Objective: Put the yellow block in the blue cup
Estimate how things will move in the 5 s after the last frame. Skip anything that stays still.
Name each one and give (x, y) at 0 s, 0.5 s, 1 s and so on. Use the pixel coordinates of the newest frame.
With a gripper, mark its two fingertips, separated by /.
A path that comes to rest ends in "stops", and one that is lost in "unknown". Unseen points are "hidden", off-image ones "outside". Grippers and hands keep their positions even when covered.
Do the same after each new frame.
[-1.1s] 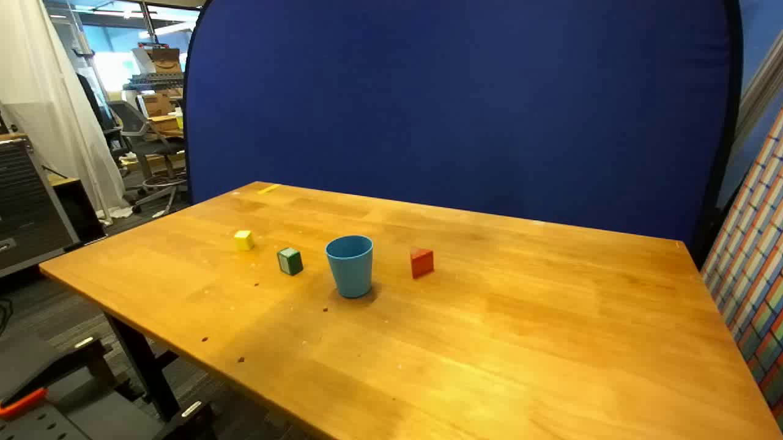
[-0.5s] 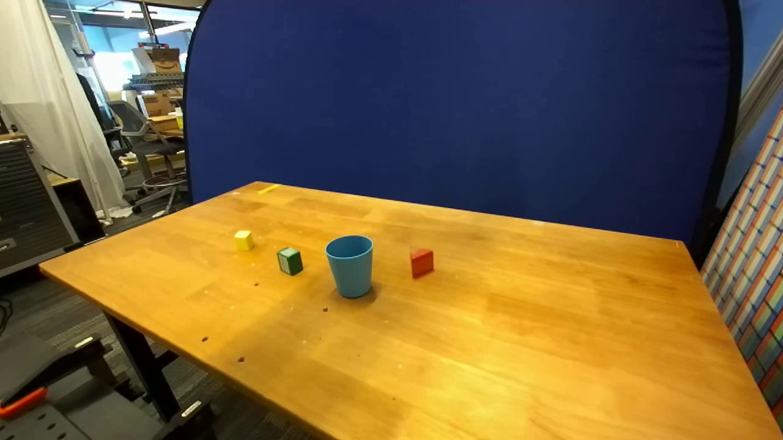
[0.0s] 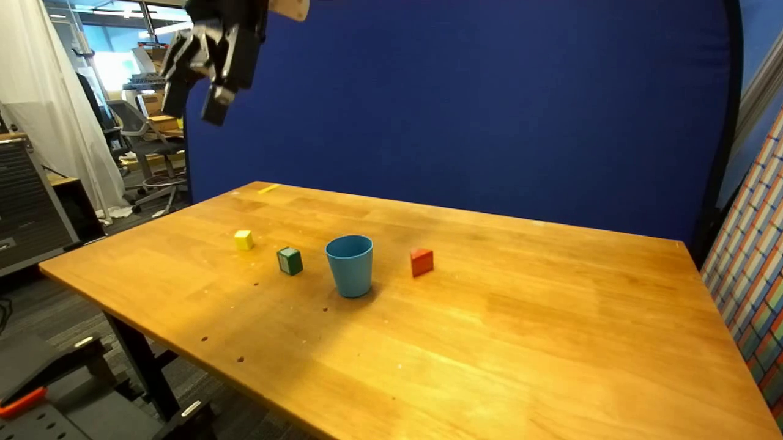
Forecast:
yellow block: (243, 241) (243, 241) (243, 241) (243, 241) (243, 241) (267, 225) (291, 208) (318, 192) (369, 185) (361, 215) (341, 229)
gripper: (212, 124)/(174, 119) (210, 232)/(170, 223) (229, 247)/(189, 240) (233, 252)/(194, 246) (249, 255)/(211, 252) (258, 247)/(227, 246) (252, 245)/(239, 244) (326, 195)/(314, 197) (384, 187)/(372, 191) (362, 227)/(352, 227) (339, 239)/(329, 238)

